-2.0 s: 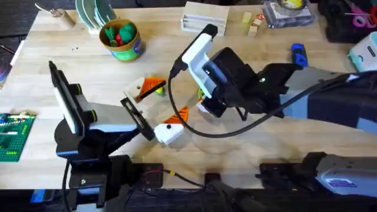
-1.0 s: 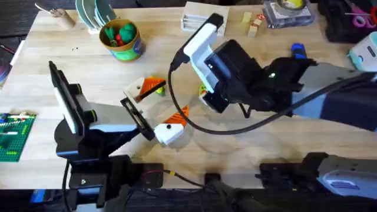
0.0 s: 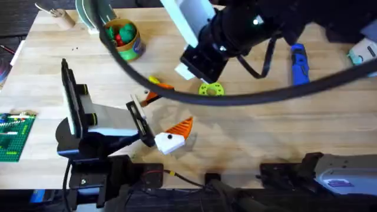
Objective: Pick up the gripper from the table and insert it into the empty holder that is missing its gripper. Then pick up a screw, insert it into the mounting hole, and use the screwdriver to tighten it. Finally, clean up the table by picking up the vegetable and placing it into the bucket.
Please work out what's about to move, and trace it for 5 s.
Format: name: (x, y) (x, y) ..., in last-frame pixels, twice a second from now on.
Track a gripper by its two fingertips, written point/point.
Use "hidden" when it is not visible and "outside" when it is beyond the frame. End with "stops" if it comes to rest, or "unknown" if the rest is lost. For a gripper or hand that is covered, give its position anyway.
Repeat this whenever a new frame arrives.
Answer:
left gripper: (174, 88)/(193, 116) (182, 98)/(196, 130) (183, 100)/(196, 132) (183, 100)/(196, 132) (183, 100)/(196, 132) (183, 100)/(196, 132) (183, 100)/(196, 132) (183, 100)/(196, 132) (183, 100)/(196, 132) (183, 100)/(196, 132) (185, 104)/(194, 128)
right gripper: (187, 72)/(189, 69) (159, 95)/(161, 92) (154, 98)/(156, 96) (154, 99)/(156, 96) (154, 99)/(156, 97) (153, 100)/(156, 97) (152, 101)/(157, 96) (149, 106)/(162, 92) (150, 101)/(170, 81) (169, 61)/(194, 42) (208, 30)/(239, 16)

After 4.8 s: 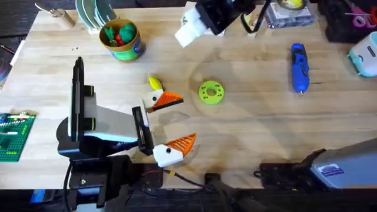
small black screw: (154, 99) (157, 111) (158, 115) stops
left gripper: (183, 100)/(196, 132) (187, 110)/(192, 121) (189, 114)/(190, 116) stops
right gripper: (181, 37)/(208, 18) (249, 19)/(285, 13) (285, 39)/(321, 42) (297, 48)/(330, 55) (306, 43)/(340, 48) (314, 49)/(348, 52) (297, 54)/(325, 56) (288, 56)/(314, 58) (286, 58)/(309, 59) (287, 58)/(307, 59) (288, 57)/(304, 59)

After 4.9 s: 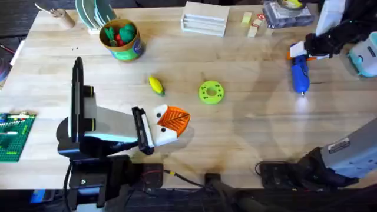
blue electric screwdriver: (299, 69) (298, 69) (300, 63) (304, 52) (303, 46) (301, 40) (251, 35) (188, 31) (158, 45) (138, 55) (135, 58)
right gripper: (288, 57)/(305, 59) (288, 57)/(303, 59) (292, 50)/(306, 53) (298, 36)/(312, 40) (302, 24)/(314, 29) (305, 12)/(316, 18) (247, 9)/(257, 9) (174, 9)/(183, 0) (140, 32)/(150, 14) (119, 47)/(129, 23) (117, 51)/(126, 27)

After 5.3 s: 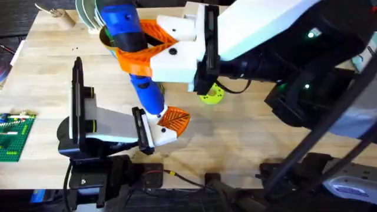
blue electric screwdriver: (134, 59) (133, 60) (134, 57) (133, 56) (133, 56) (134, 57) (136, 59) (137, 59) (138, 56) (139, 52) (139, 50)
right gripper: (115, 52)/(124, 29) (115, 52)/(123, 31) (117, 49)/(125, 28) (115, 48)/(124, 25) (115, 48)/(124, 25) (117, 49)/(126, 27) (118, 49)/(127, 29) (119, 49)/(128, 29) (120, 46)/(129, 26) (121, 43)/(131, 24) (121, 39)/(130, 20)

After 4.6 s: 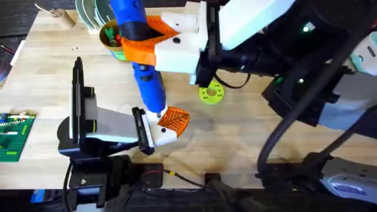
blue electric screwdriver: (140, 52) (139, 49) (138, 47) (138, 45) (201, 28) hidden hidden hidden (232, 59) stops
small black screw: (158, 115) (158, 115) (158, 115) (158, 115) (158, 115) (158, 115) (156, 104) (154, 99) (152, 96) (126, 84) hidden
left gripper: (189, 114)/(190, 116) (189, 114)/(190, 116) (189, 114)/(190, 116) (189, 114)/(190, 116) (189, 114)/(190, 116) (189, 114)/(190, 116) (185, 105)/(194, 126) (183, 100)/(196, 132) (181, 96)/(196, 130) (144, 75)/(174, 86) (107, 79)/(155, 68)
right gripper: (121, 42)/(131, 23) (121, 39)/(130, 20) (120, 35)/(130, 16) (119, 31)/(129, 13) (188, 24)/(199, 9) (215, 57)/(220, 36) (214, 75)/(220, 39) (206, 72)/(223, 39) (201, 51)/(223, 25) (196, 55)/(218, 28) (196, 55)/(218, 28)

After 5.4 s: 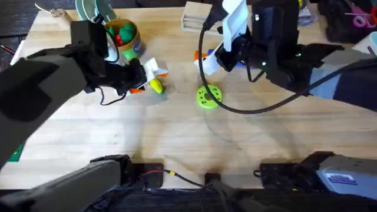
yellow toy corn: (157, 85) (157, 85) (157, 85) (157, 85) (157, 86) (158, 86) (156, 71) (130, 46) (107, 26) (119, 39) (119, 39)
left gripper: (131, 92)/(167, 74) (138, 93)/(169, 75) (139, 92)/(168, 76) (140, 91)/(167, 77) (147, 87)/(162, 80) (150, 86)/(161, 80) (148, 69)/(159, 63) (122, 48)/(132, 37) (100, 29)/(110, 19) (93, 39)/(117, 21) (90, 29)/(115, 12)

